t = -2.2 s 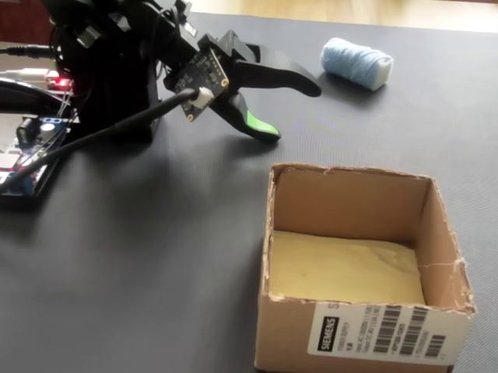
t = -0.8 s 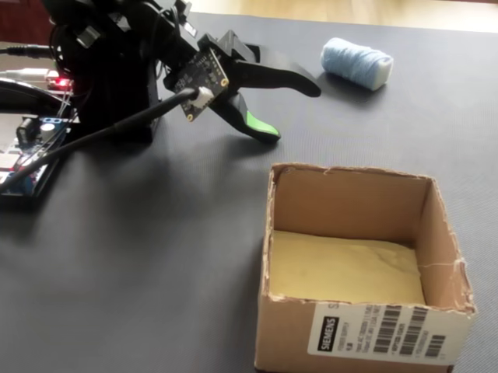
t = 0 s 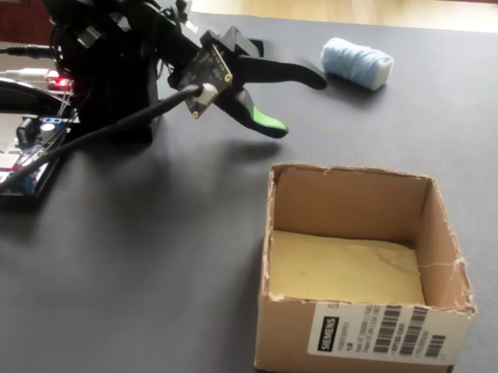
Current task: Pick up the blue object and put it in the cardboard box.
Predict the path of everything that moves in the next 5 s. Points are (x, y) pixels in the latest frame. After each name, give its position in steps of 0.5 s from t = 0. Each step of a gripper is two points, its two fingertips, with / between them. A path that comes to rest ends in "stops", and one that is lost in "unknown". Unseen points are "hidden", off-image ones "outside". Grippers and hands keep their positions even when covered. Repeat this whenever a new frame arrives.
light blue yarn spool: (356, 64) (356, 64) (356, 64) (356, 64) (356, 64) (356, 64) (357, 63) (359, 61) (361, 60) (371, 54) (381, 44)
black gripper with green pads: (286, 132)/(324, 85) (316, 102)/(343, 42) (329, 79)/(350, 14) (337, 70)/(358, 4) (336, 70)/(364, 11) (324, 75)/(362, 31) (320, 78)/(363, 45) (333, 78)/(371, 49) (346, 78)/(379, 53) (361, 76)/(392, 50) (368, 67)/(404, 37)

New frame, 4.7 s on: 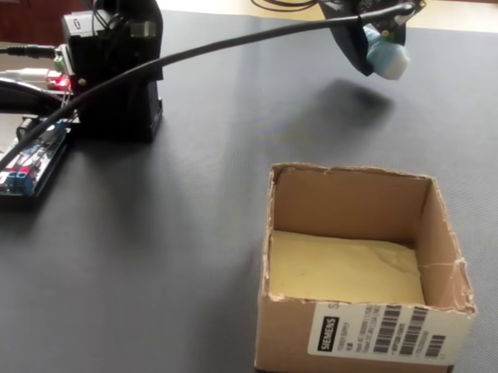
light blue yarn spool: (378, 50) (384, 38) (391, 48) (403, 85) (376, 162) (342, 192) (340, 219) (348, 245) stops
black gripper with green pads: (368, 74)/(401, 47) (369, 61)/(407, 29) (379, 75)/(422, 41) (367, 110)/(416, 94) (335, 170)/(377, 182) (308, 195)/(335, 209) (305, 203)/(323, 206) (308, 203)/(327, 194) (348, 172)/(379, 144) (394, 111)/(433, 53) (378, 83)/(415, 21)

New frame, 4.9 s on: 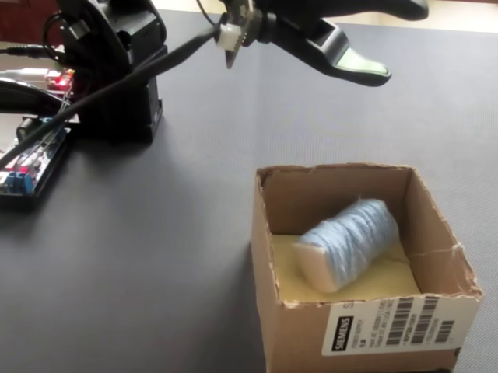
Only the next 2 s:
black gripper with green pads: (388, 78)/(426, 13) (339, 105)/(374, 52) (302, 134)/(338, 86) (285, 145)/(324, 102) (278, 149)/(319, 109)

